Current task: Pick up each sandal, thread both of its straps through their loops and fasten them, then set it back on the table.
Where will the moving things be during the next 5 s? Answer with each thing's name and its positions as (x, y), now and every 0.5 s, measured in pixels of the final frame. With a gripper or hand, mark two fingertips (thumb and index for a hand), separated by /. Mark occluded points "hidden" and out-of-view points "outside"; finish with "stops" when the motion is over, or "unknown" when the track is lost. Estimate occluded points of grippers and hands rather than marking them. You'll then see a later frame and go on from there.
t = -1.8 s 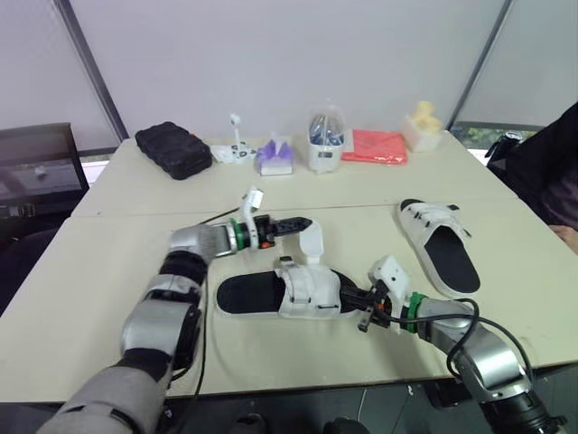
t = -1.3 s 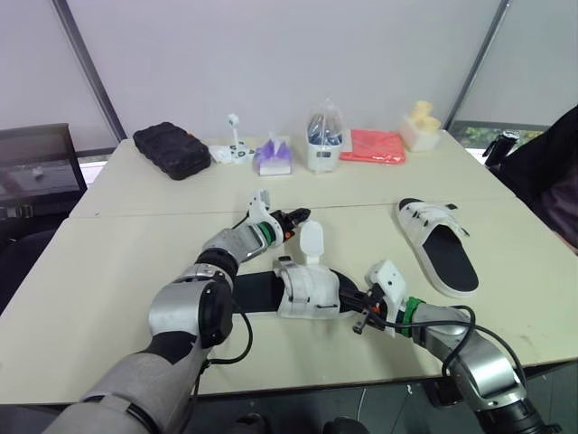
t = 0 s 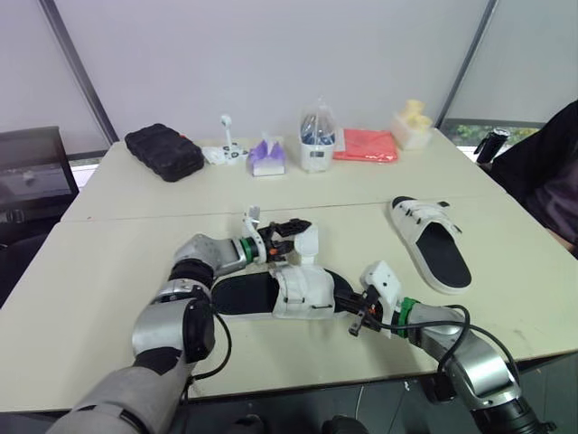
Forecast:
white sandal with black insole: (282, 293) (284, 292) (284, 292) (283, 294) (278, 305) (275, 311) stops
left gripper: (303, 244)/(312, 223) (320, 211)/(326, 207) (319, 216)/(322, 215) (329, 224)/(332, 223) (319, 243)/(322, 241) (309, 255)/(316, 242) (289, 243)/(293, 209) (274, 241)/(279, 229) (296, 268)/(321, 293) (321, 266)/(340, 277) (333, 269)/(338, 269)
right gripper: (333, 294)/(335, 300) (333, 298)/(335, 304) (333, 300)/(335, 307) (332, 300)/(334, 306) (331, 293)/(332, 300) (330, 289)/(331, 295) (329, 286)/(330, 293) stops
hand on the left: outside outside outside (535, 211)/(531, 215) (542, 215)/(537, 218) (546, 216)/(539, 218) (545, 215)/(538, 216) (541, 216)/(536, 218) (535, 216)/(530, 218) stops
hand on the right: (547, 231)/(553, 237) outside outside (550, 230)/(555, 237) (550, 224)/(553, 233) (547, 219)/(550, 229) (542, 218)/(546, 227) (540, 219)/(544, 227) (537, 219)/(541, 227) stops

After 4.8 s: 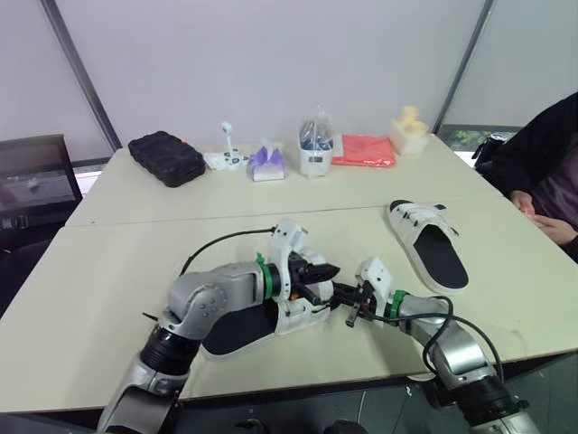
left gripper: (335, 269)/(340, 269) (329, 269)/(333, 269) (325, 277)/(329, 278) (323, 280)/(326, 281) (320, 278)/(323, 280) (324, 281)/(328, 283) (326, 282)/(329, 284) (316, 272)/(328, 280) (303, 262)/(329, 277) (311, 271)/(331, 280) (319, 275)/(322, 276)

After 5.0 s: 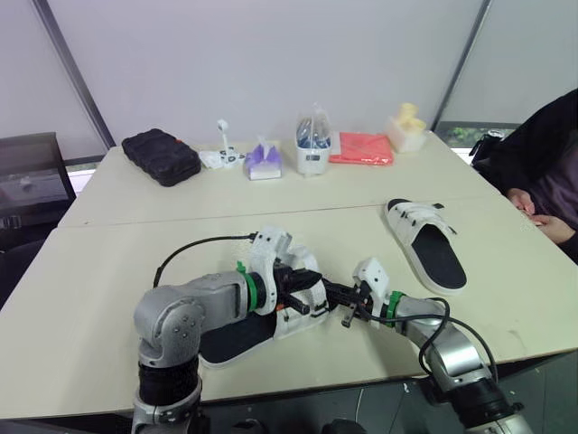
left gripper: (319, 275)/(322, 276) (319, 276)/(323, 277) (319, 277)/(323, 278) (318, 279)/(321, 280) (312, 283)/(316, 284) (307, 287)/(311, 288) (314, 273)/(318, 274) (316, 275)/(320, 276) (317, 277)/(320, 278) (314, 275)/(317, 276) (313, 271)/(317, 272)

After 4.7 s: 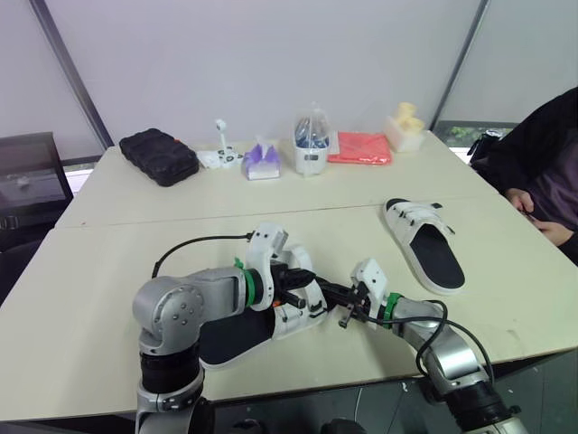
hand on the right: (533, 222)/(539, 230) (534, 224)/(539, 231) (531, 220)/(536, 227) (529, 217)/(532, 224) stops

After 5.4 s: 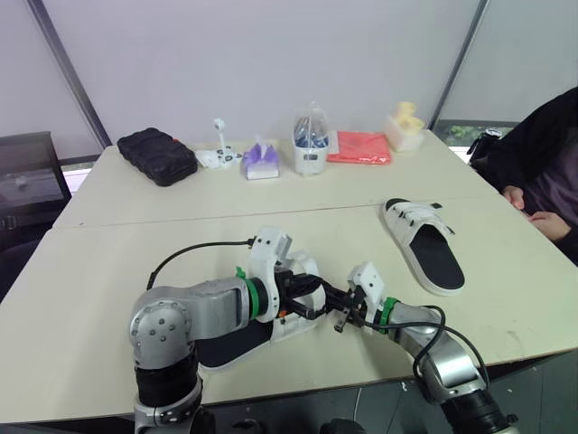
white sandal with black insole: (266, 319) (265, 320) (265, 320) (265, 320) (264, 318) (260, 313) stops
left gripper: (319, 279)/(322, 280) (316, 286)/(320, 287) (313, 293)/(317, 293) (300, 291)/(304, 292) (291, 287)/(295, 288) (300, 280)/(304, 282) (302, 284)/(306, 286) (298, 295)/(303, 298) (295, 303)/(299, 305) (294, 309)/(298, 312) (294, 311)/(297, 314)
right gripper: (318, 287)/(319, 293) (317, 287)/(318, 293) (317, 287)/(318, 294) (317, 288)/(318, 294) (318, 313)/(318, 320) (314, 325)/(314, 333) (311, 322)/(311, 331) stops
hand on the left: (522, 207)/(517, 209) (520, 207)/(516, 209) (519, 207)/(515, 209) (524, 209)/(519, 210) (529, 211)/(524, 212) (530, 211)/(525, 211) (531, 209)/(524, 209) (532, 207)/(524, 207) (535, 207)/(524, 207) (533, 208)/(523, 207) (526, 206)/(520, 208)

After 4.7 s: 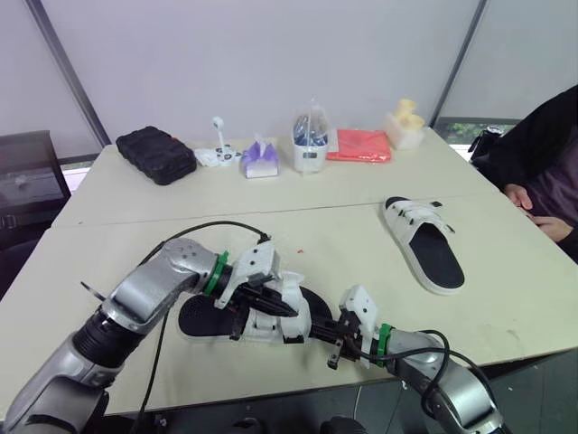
left gripper: (294, 312)/(298, 315) (295, 314)/(299, 317) (301, 316)/(307, 325) (291, 288)/(305, 321) (280, 323)/(291, 351) (283, 304)/(297, 328) (292, 289)/(305, 304) (302, 305)/(308, 310) (302, 302)/(311, 312) (298, 294)/(314, 313) (289, 296)/(305, 319)

